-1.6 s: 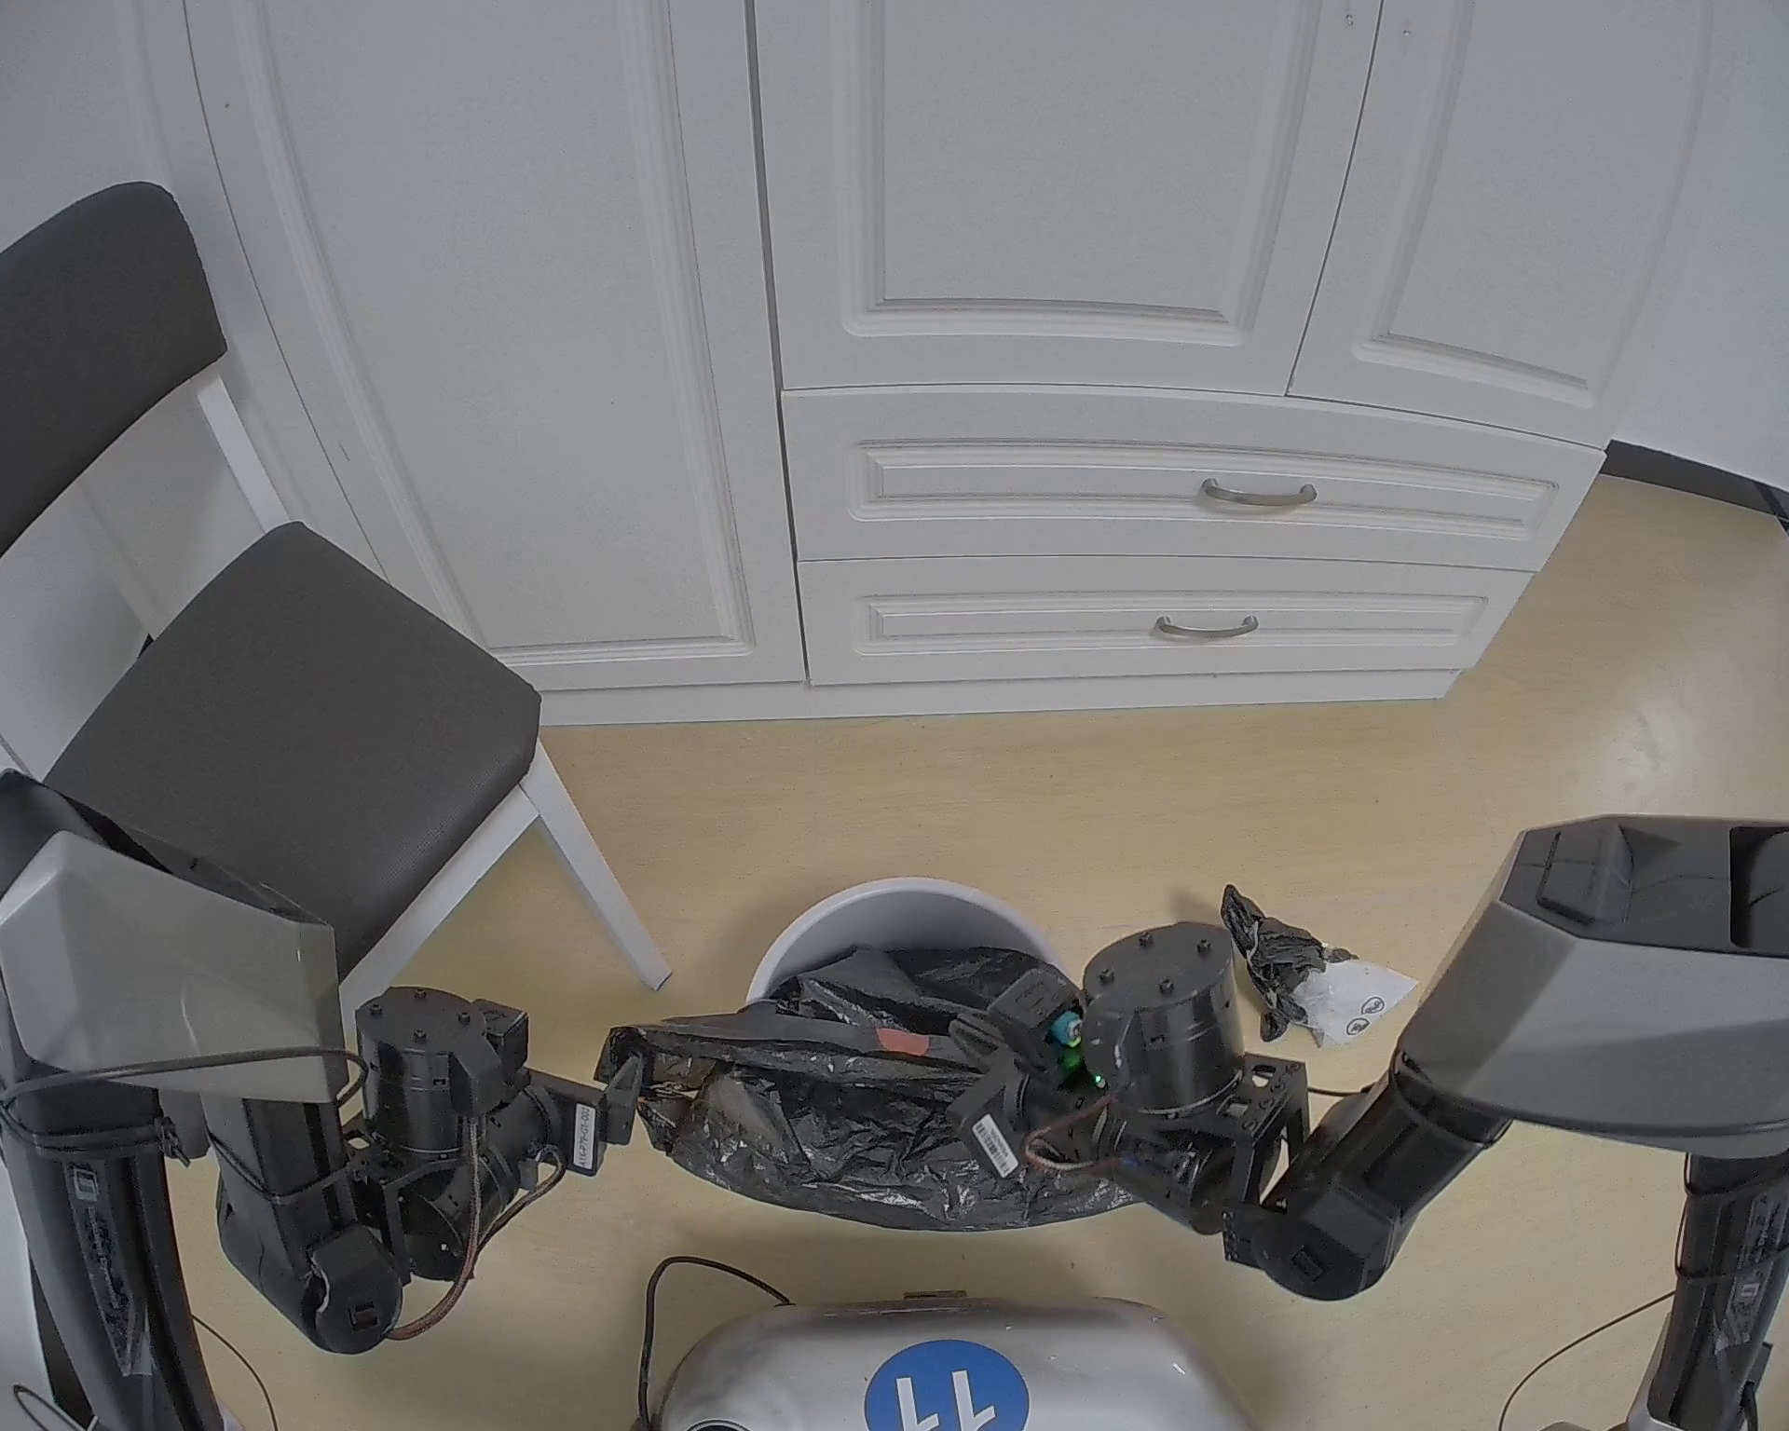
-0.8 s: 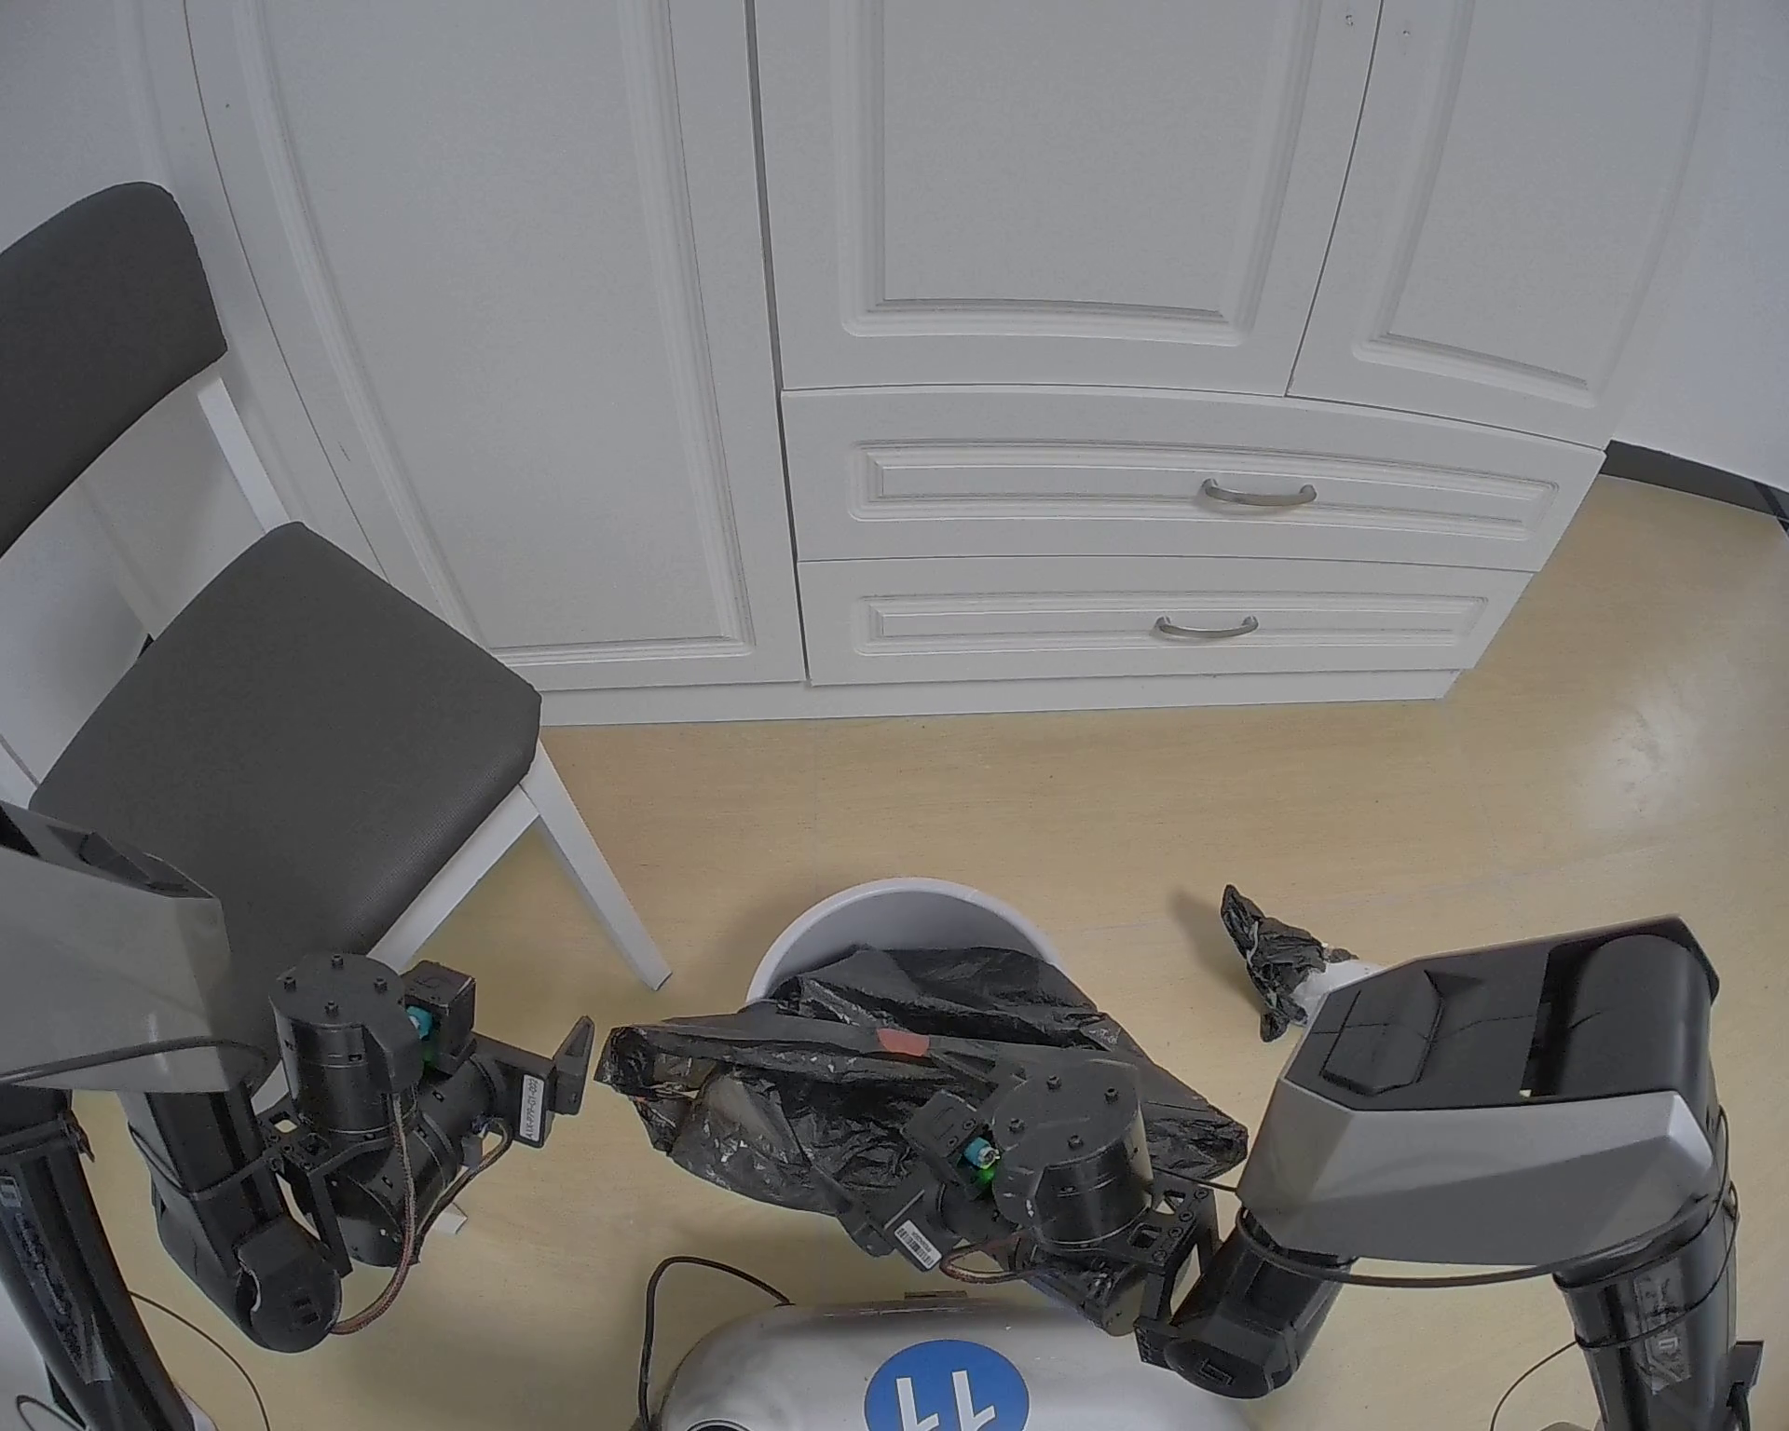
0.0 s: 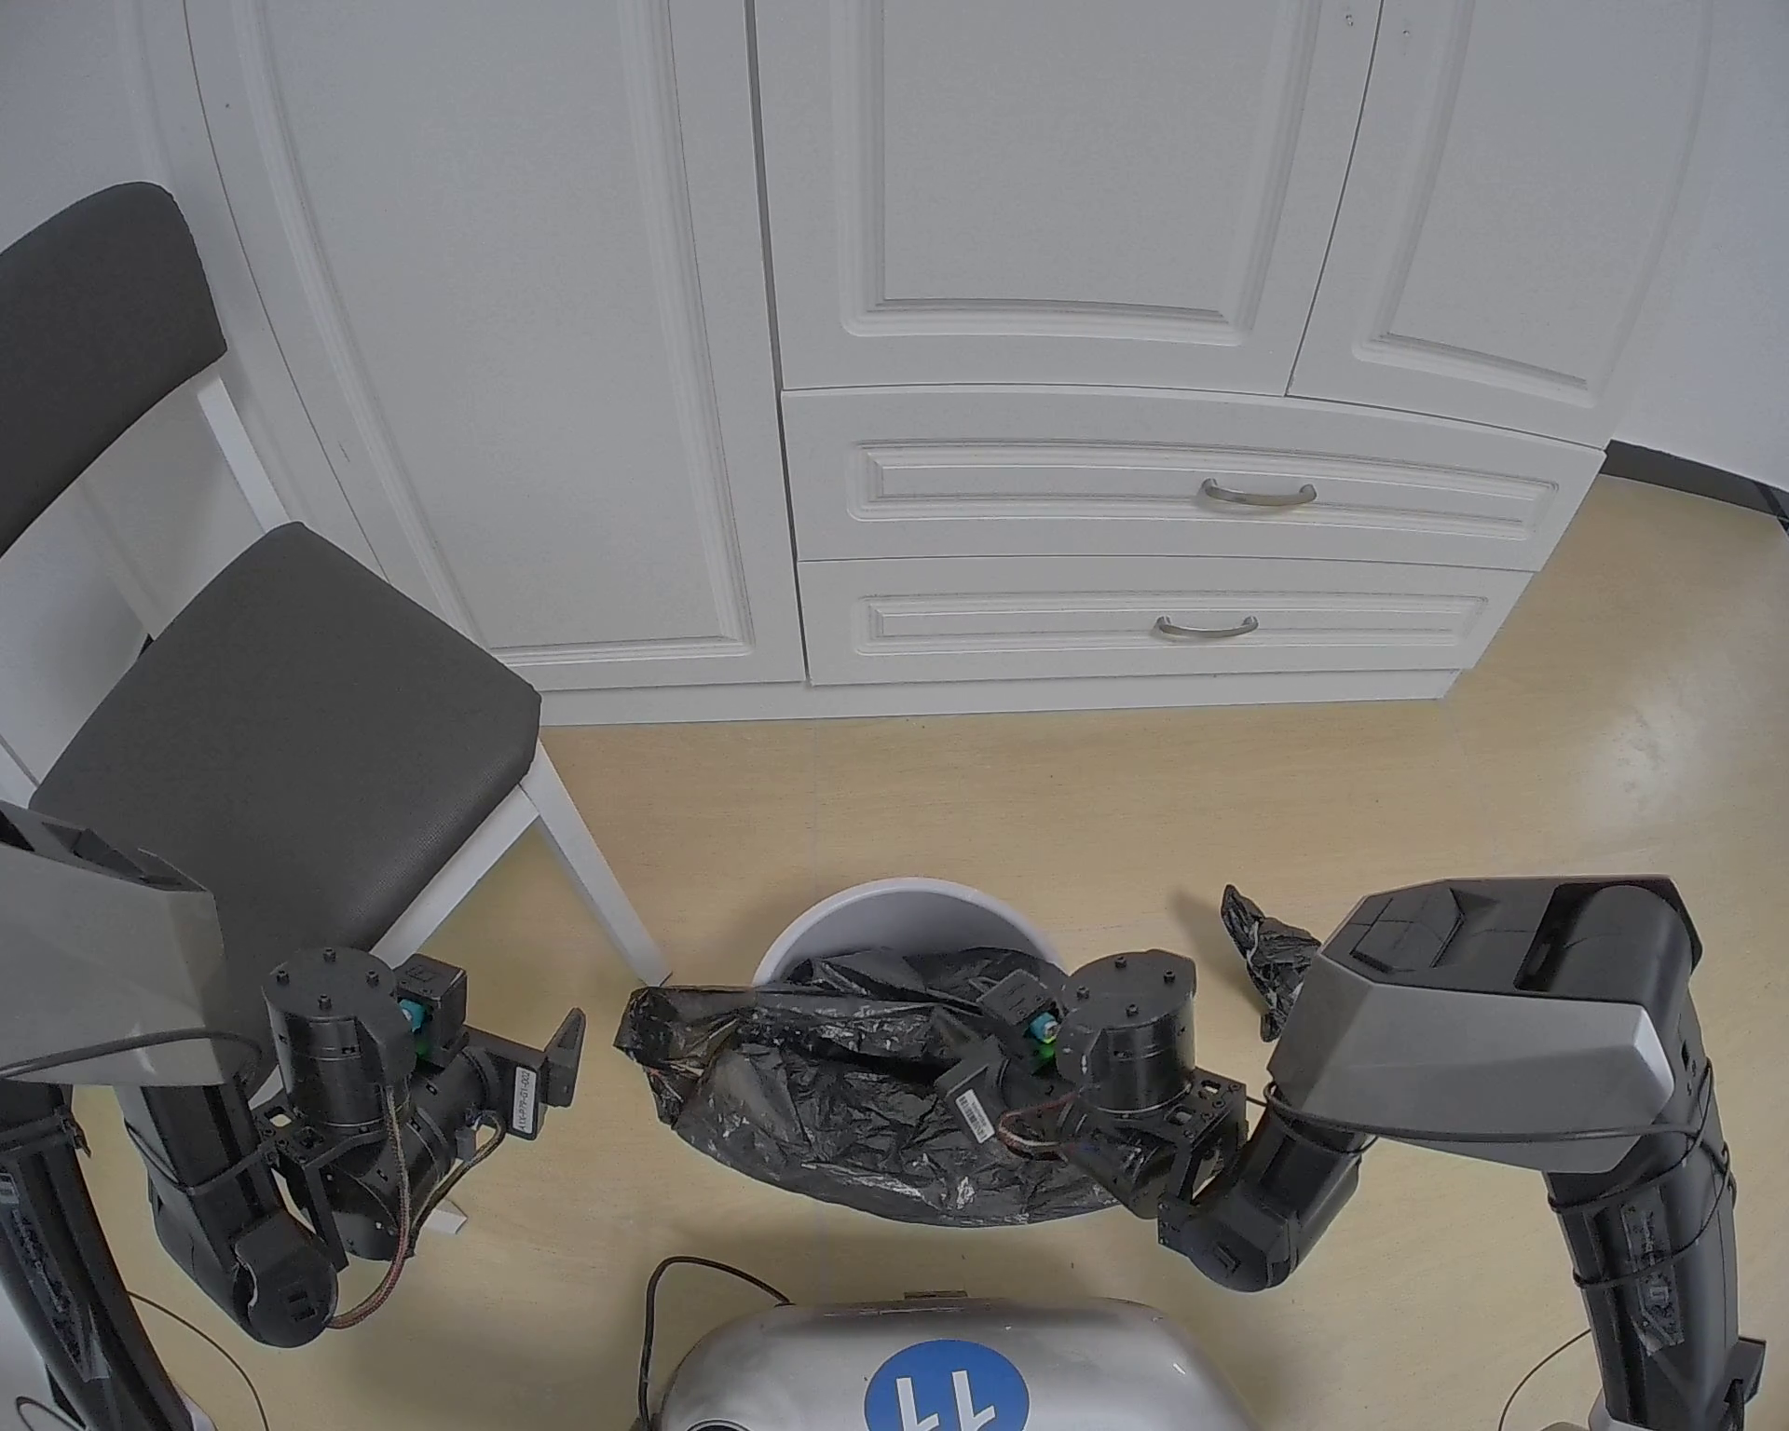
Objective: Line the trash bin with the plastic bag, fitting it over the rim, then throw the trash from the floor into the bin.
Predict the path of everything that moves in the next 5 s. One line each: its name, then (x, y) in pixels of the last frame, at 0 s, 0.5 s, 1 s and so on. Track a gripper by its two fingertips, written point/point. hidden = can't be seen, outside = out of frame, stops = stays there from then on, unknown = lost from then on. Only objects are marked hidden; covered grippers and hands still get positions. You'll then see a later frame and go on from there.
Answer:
black plastic bag: (900, 1087) (900, 1087) (900, 1087) (900, 1086) (905, 1084) (910, 1056) (912, 1015) (913, 1004) stops
robot's left gripper: (429, 972)/(573, 1021) (429, 966)/(573, 1014) (429, 965)/(573, 1013) (426, 966)/(570, 1013) (425, 964)/(568, 1011) (424, 961)/(567, 1008) (420, 955)/(563, 999) (425, 956)/(568, 1001) (448, 982)/(595, 1035) (504, 964)/(656, 1020) (631, 887)/(766, 946)
robot's right gripper: (942, 1011)/(973, 988) (975, 913)/(981, 910) (882, 1058)/(1005, 976) (887, 1086)/(1002, 1025) (940, 1037)/(948, 1033) (933, 947)/(940, 945) (930, 815)/(936, 816) (925, 762)/(964, 776) (927, 795)/(1050, 813) (1012, 899)/(1148, 880) (1031, 946)/(1162, 924)

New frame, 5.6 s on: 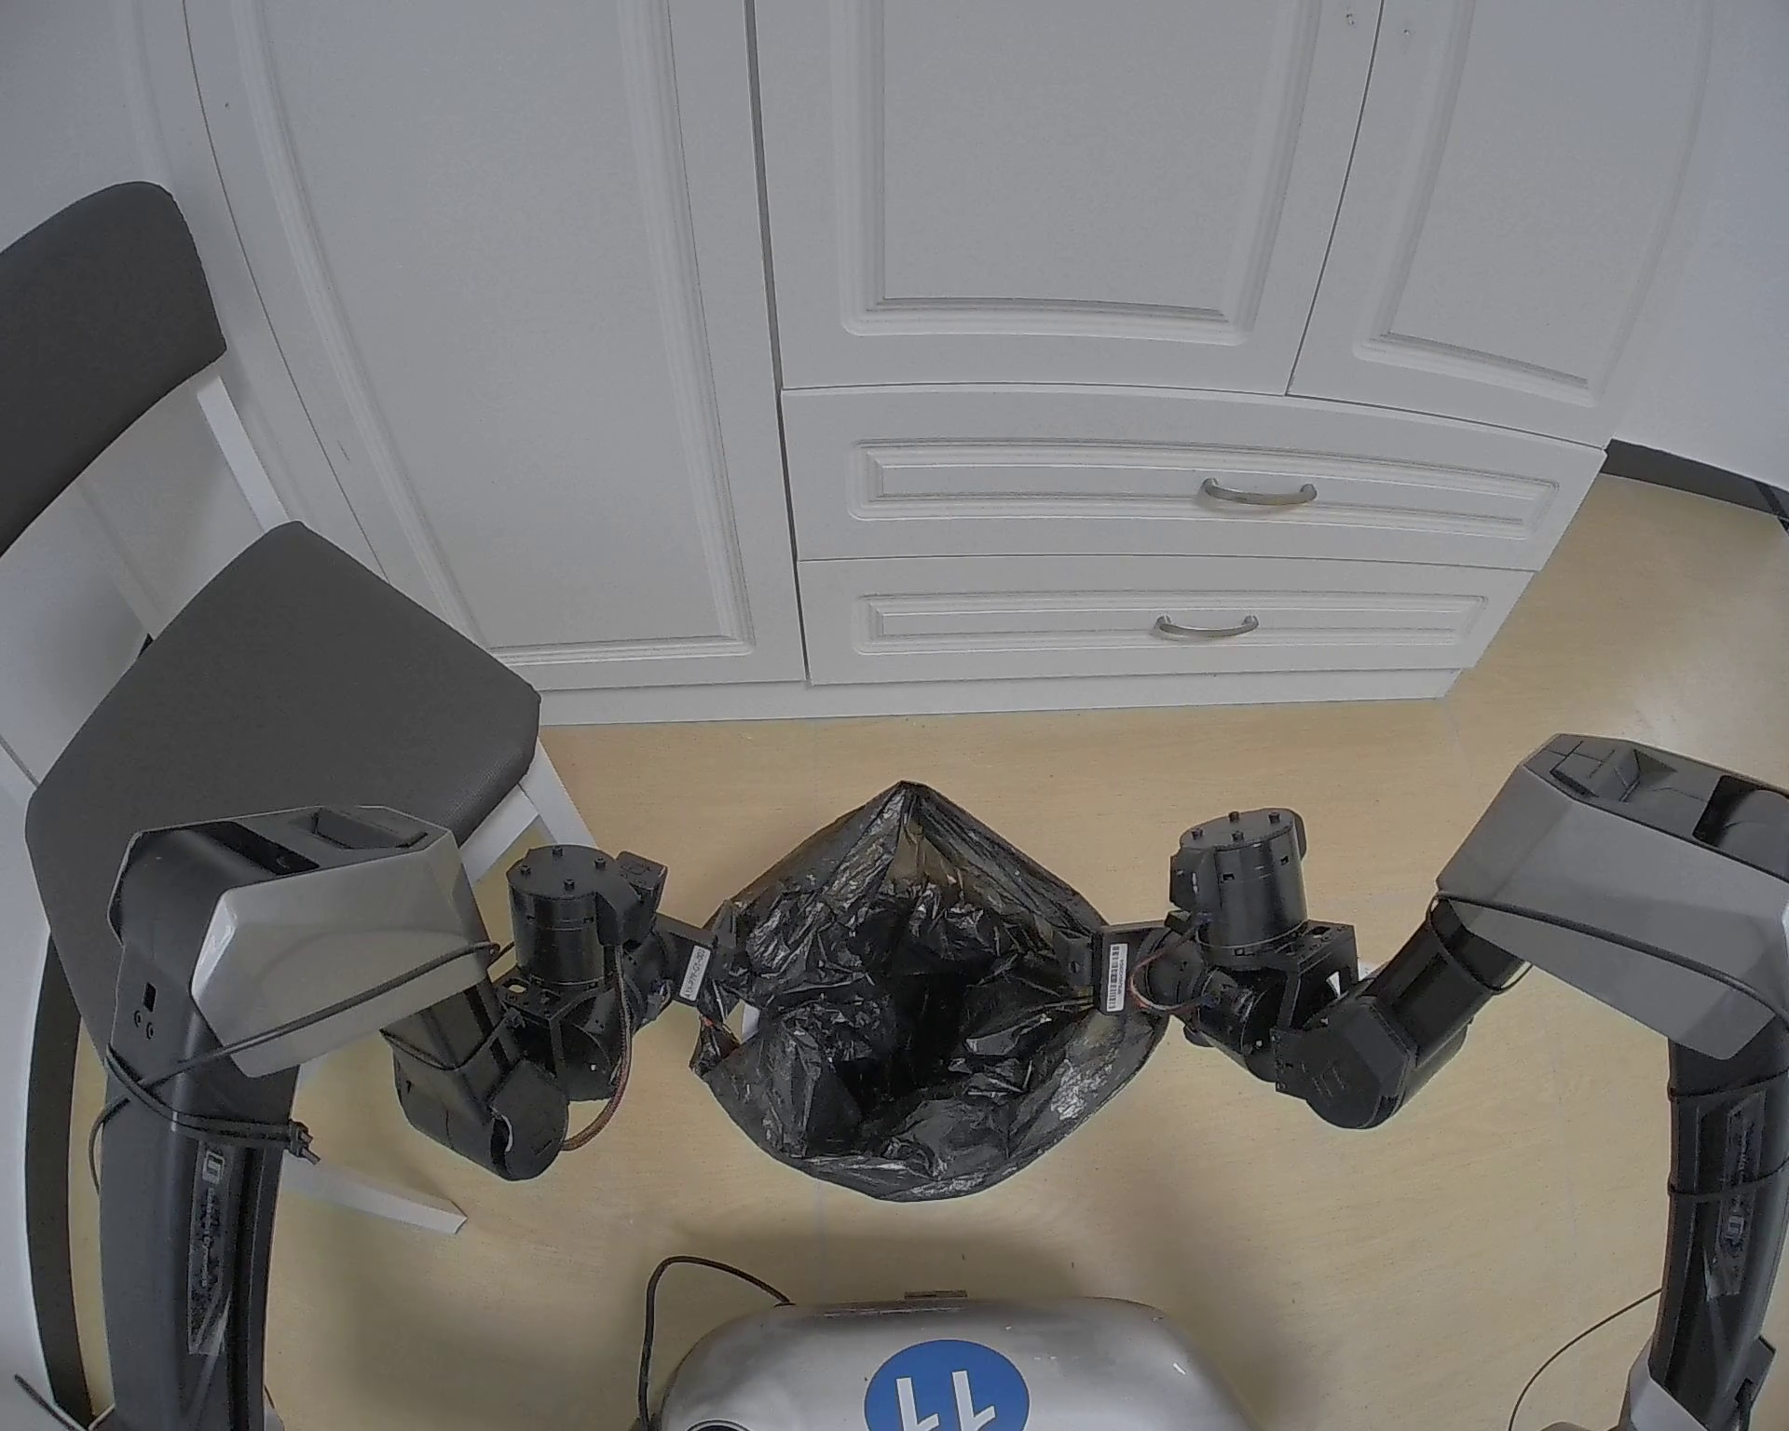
black plastic bag: (920, 998) (917, 995) (917, 998) (914, 1012) (914, 1028) (906, 1044) (887, 1064) (859, 1098) (864, 1108) stops
light grey trash bin: (911, 1040) (911, 1040) (911, 1040) (911, 1040) (911, 1040) (905, 1047) (891, 1063) (867, 1092) (871, 1103) stops
robot's left gripper: (602, 862)/(725, 909) (593, 848)/(717, 891) (639, 867)/(768, 921) (603, 864)/(721, 911) (602, 886)/(716, 932) (581, 877)/(698, 925) (568, 840)/(695, 902) (581, 866)/(705, 939) (577, 953)/(695, 1039) (604, 981)/(720, 1074) (554, 988)/(657, 1077)
robot's right gripper: (1064, 934)/(1191, 920) (1071, 901)/(1192, 896) (1063, 912)/(1182, 907) (1056, 915)/(1172, 912) (1065, 927)/(1178, 925) (1077, 944)/(1193, 936) (1047, 1063)/(1167, 1029) (1008, 1149)/(1128, 1102) (1012, 1211)/(1130, 1141) (1039, 1200)/(1158, 1121) (1062, 1148)/(1184, 1077)

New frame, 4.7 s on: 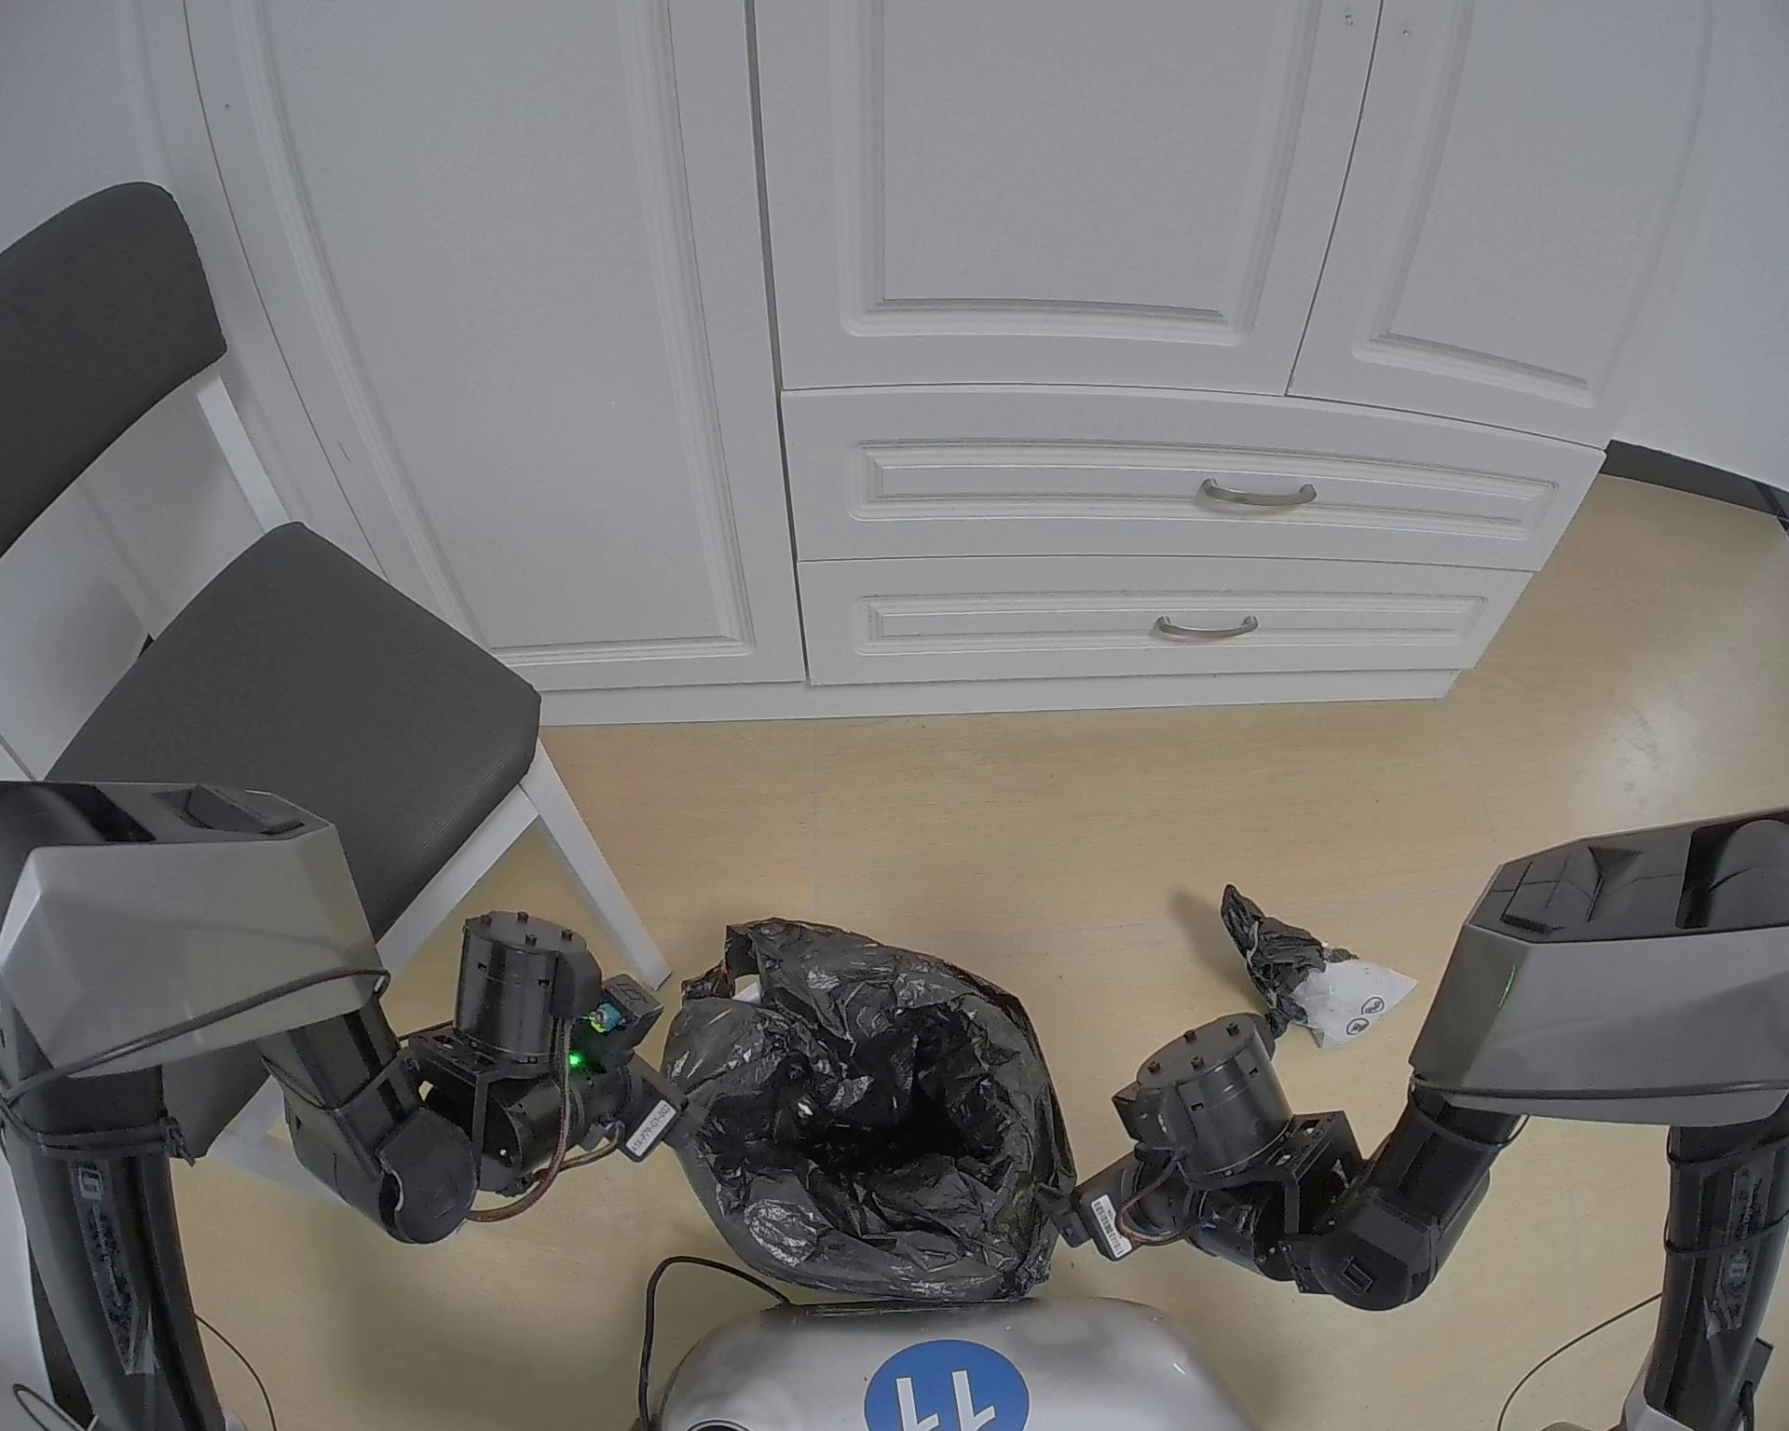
robot's left gripper: (597, 992)/(705, 1086) (548, 992)/(649, 1077) (546, 1021)/(642, 1103) (582, 1036)/(683, 1106) (596, 980)/(706, 1031) (595, 979)/(708, 1025) (576, 971)/(684, 1033) stops
robot's right gripper: (1046, 1187)/(1167, 1110) (1069, 1128)/(1191, 1062) (1073, 1117)/(1194, 1054) (1058, 1087)/(1181, 1029) (1005, 1034)/(1134, 992) (955, 1020)/(1087, 985) (879, 1028)/(1006, 958) (845, 1051)/(966, 976) (870, 985)/(992, 922) (909, 884)/(1033, 835) (946, 873)/(1066, 828)

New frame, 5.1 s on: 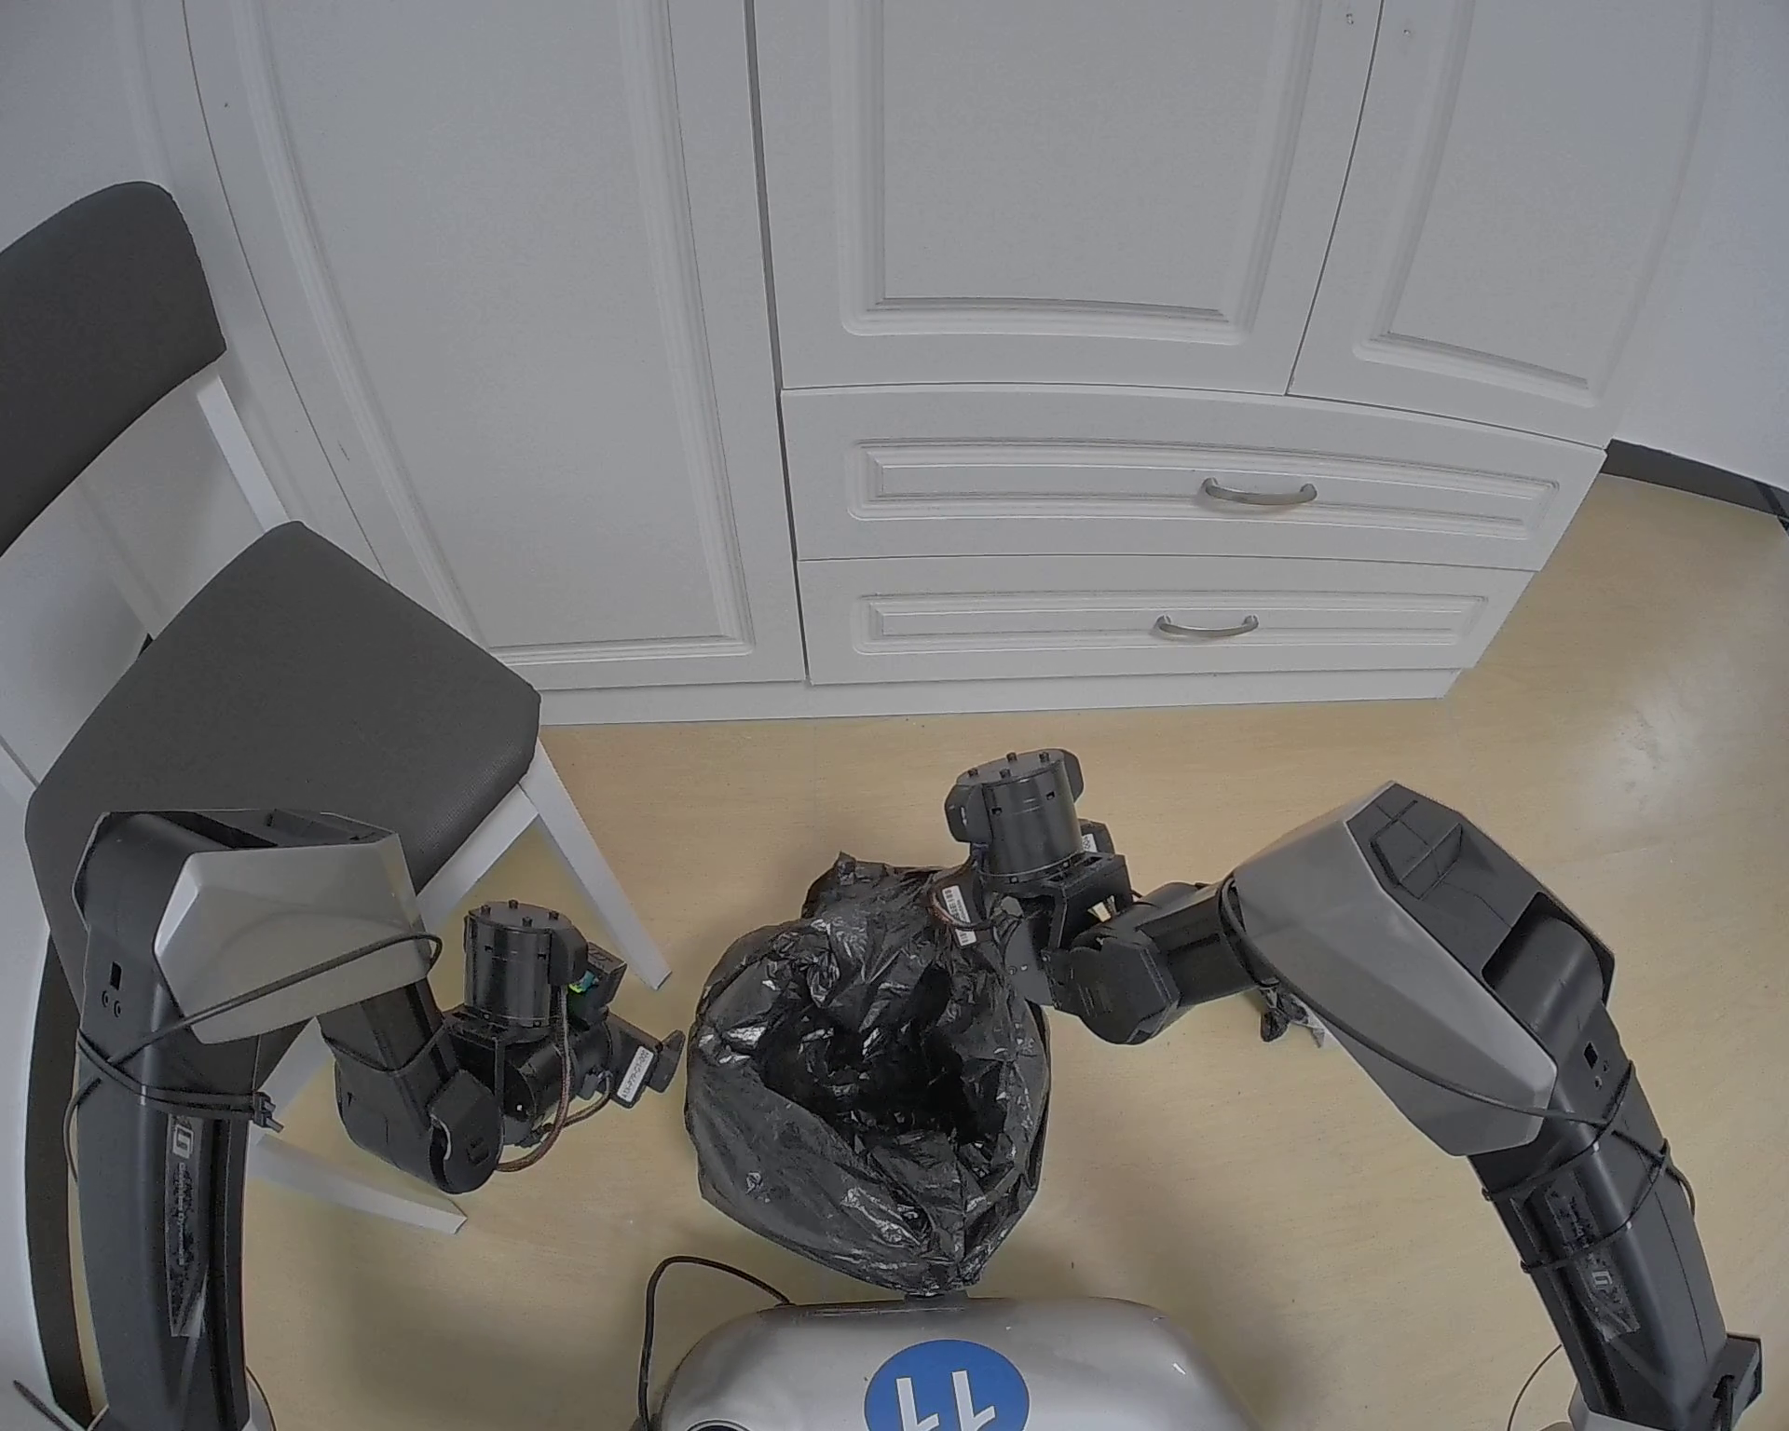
robot's right gripper: (944, 872)/(1064, 827) (889, 973)/(1017, 900) (862, 1062)/(941, 1010) (833, 1129)/(839, 1124) (760, 1203)/(766, 1199) (763, 1169)/(770, 1165) (786, 1134)/(792, 1130) (734, 1169)/(857, 1096) (791, 1125)/(874, 1083) (789, 1135)/(796, 1132) (718, 1163)/(844, 1100)

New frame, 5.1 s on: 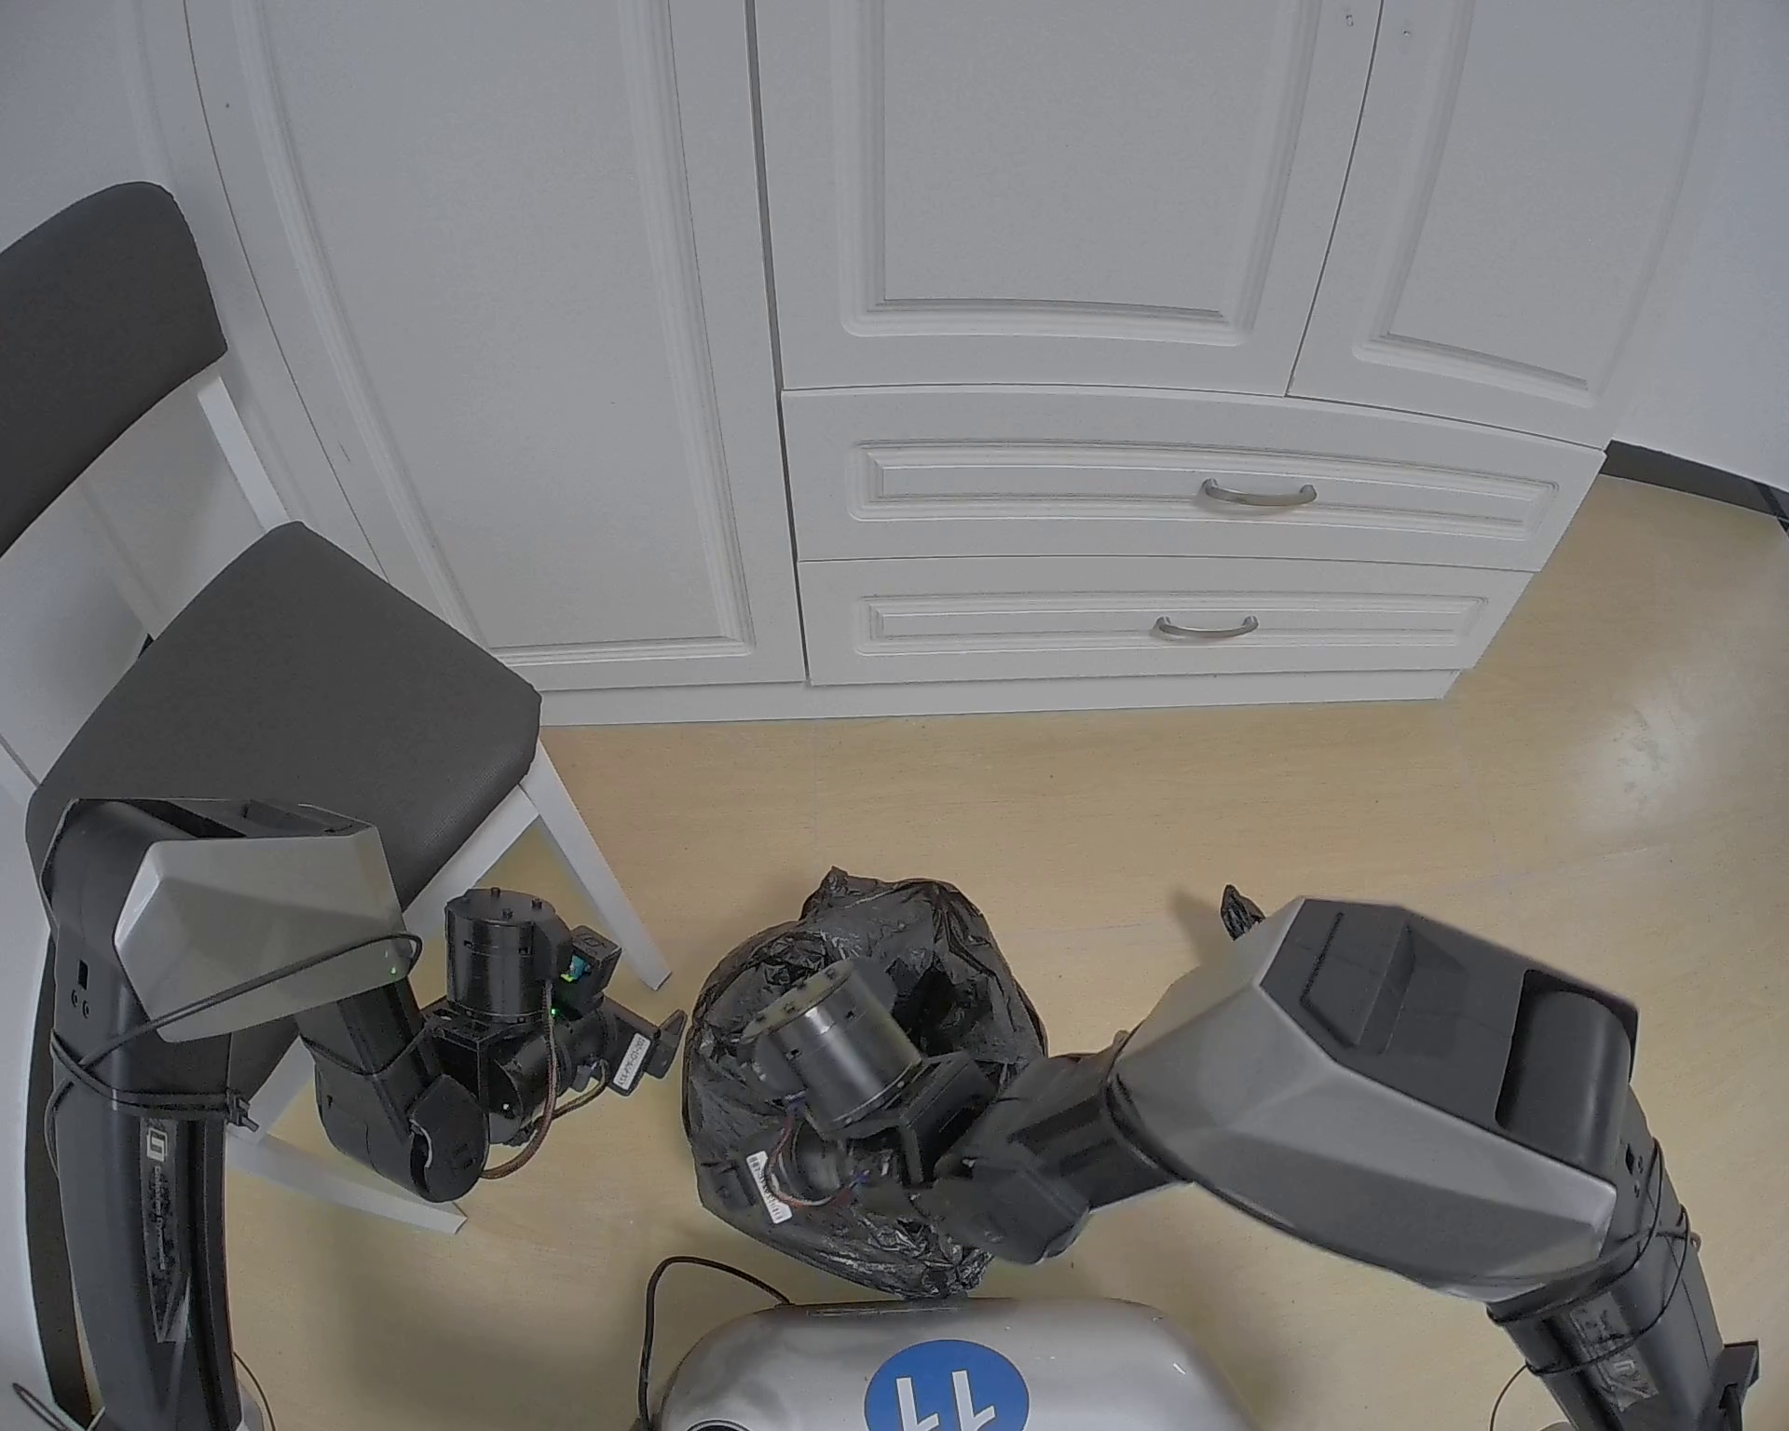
robot's left gripper: (565, 950)/(677, 1018) (566, 951)/(677, 1018) (565, 948)/(676, 1015) (566, 941)/(678, 1008) (565, 937)/(678, 1004) (584, 934)/(699, 1003) (657, 996)/(772, 1080) (609, 1001)/(718, 1076) (621, 996)/(732, 1073) (636, 1027)/(746, 1105) (649, 1035)/(759, 1113)
robot's right gripper: (716, 1162)/(845, 1106) (760, 1139)/(875, 1101) (776, 1157)/(783, 1155) (733, 1234)/(739, 1231) (720, 1259)/(761, 1234) (736, 1175)/(881, 1103) (879, 1071)/(1028, 1031) (928, 1081)/(1072, 1048) (939, 1077)/(1079, 1048) (921, 1065)/(1052, 1042) (954, 1029)/(1084, 1019)

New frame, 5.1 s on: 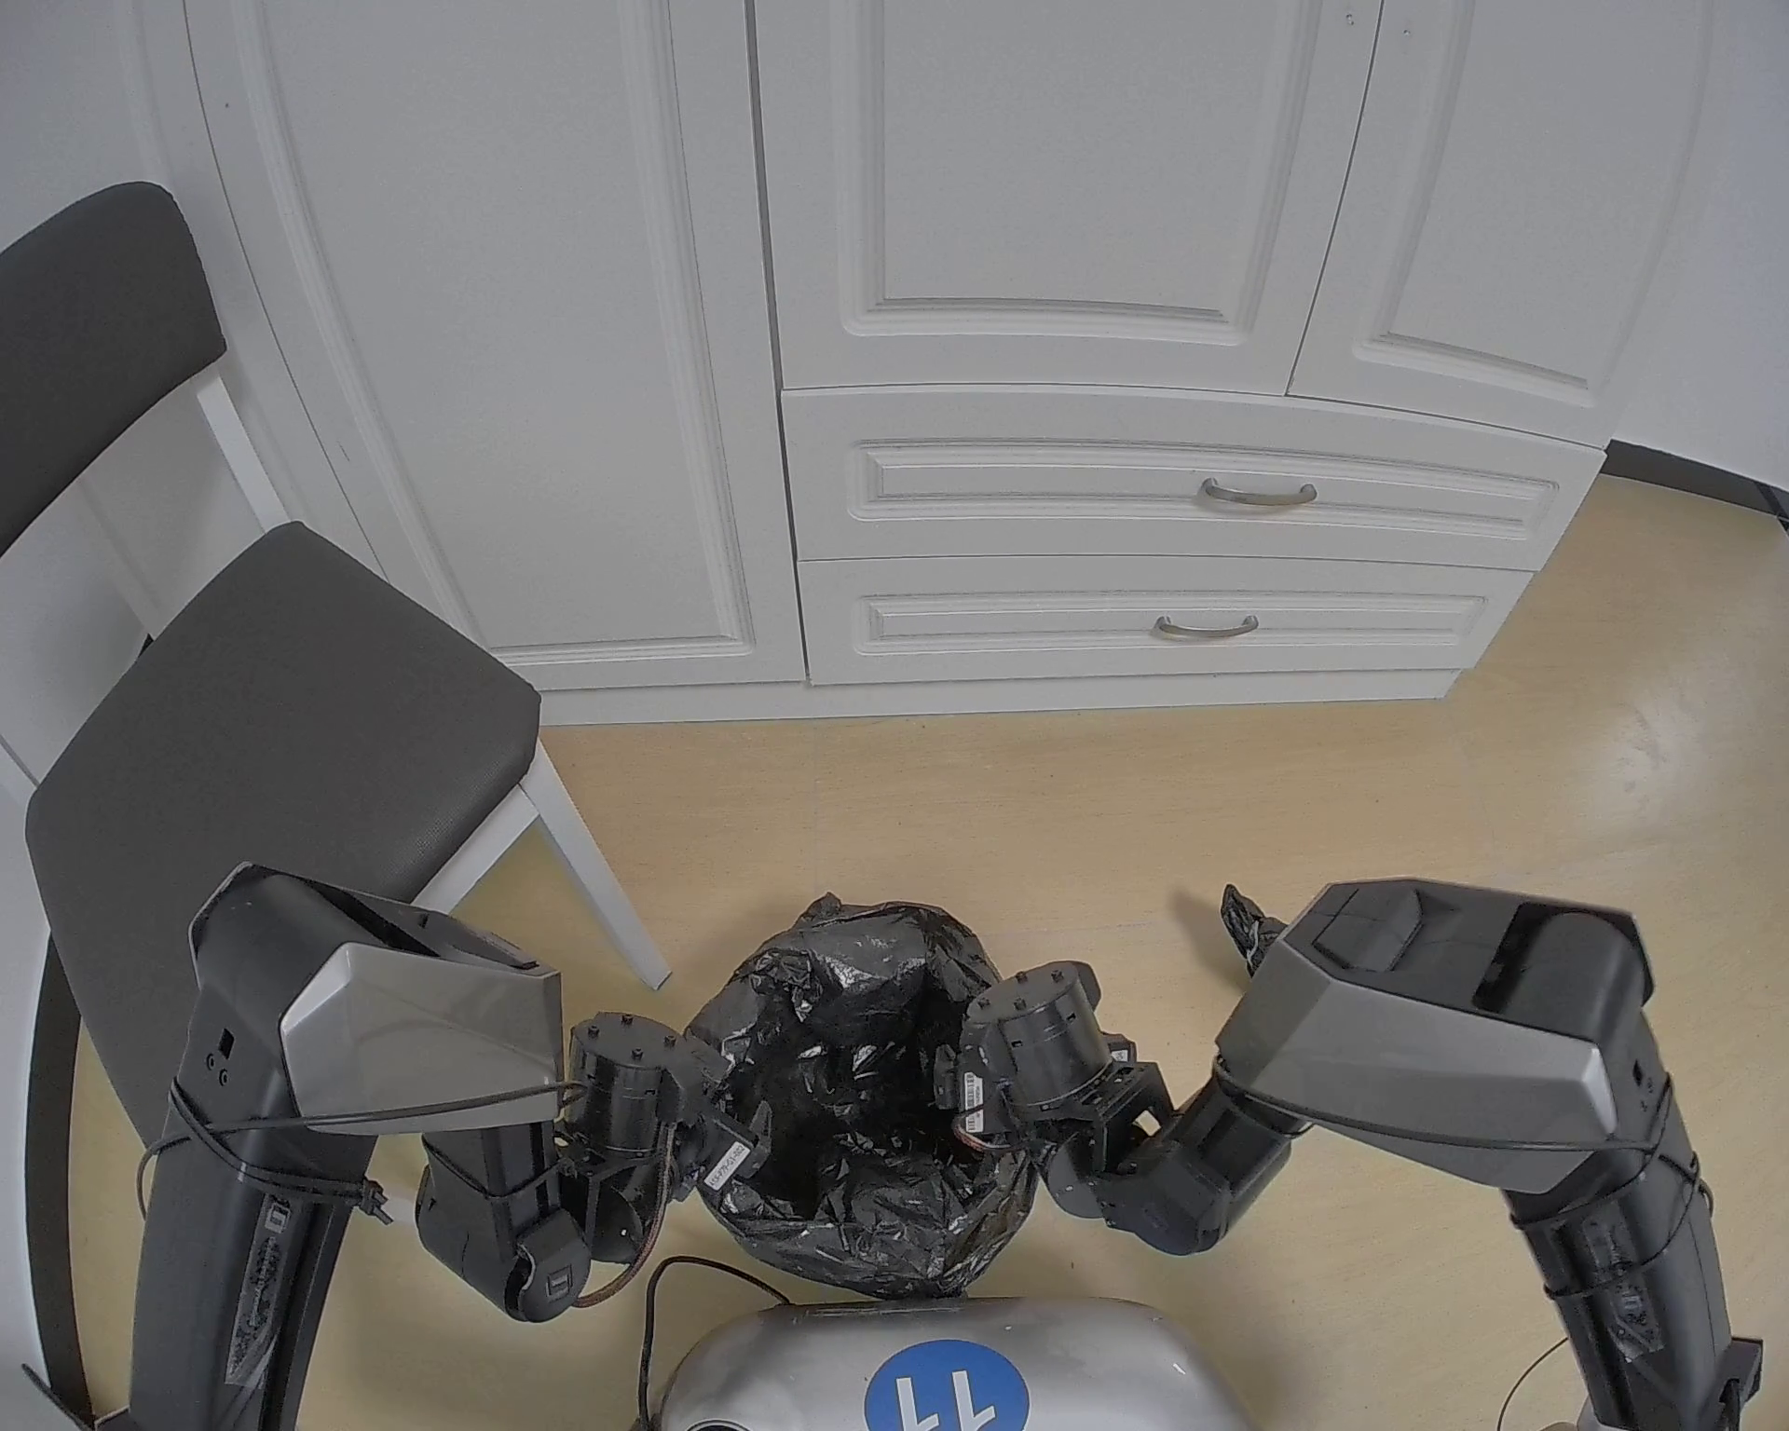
robot's left gripper: (649, 1031)/(759, 1109) (618, 986)/(746, 1072) (560, 893)/(711, 987) (486, 791)/(661, 883) (412, 718)/(604, 809) (393, 698)/(589, 789) (445, 772)/(626, 873) (485, 811)/(654, 913) (481, 824)/(648, 929) (483, 827)/(651, 932) (463, 806)/(635, 912)
robot's right gripper: (952, 1049)/(1083, 1033) (1010, 1051)/(1161, 990) (1125, 999)/(1278, 915) (1344, 811)/(1477, 765) (1357, 791)/(1463, 774) (1294, 901)/(1385, 921) (1266, 979)/(1353, 1004) (1267, 943)/(1349, 969) (1273, 964)/(1354, 984) (1312, 981)/(1319, 982) (1291, 942)/(1297, 944)

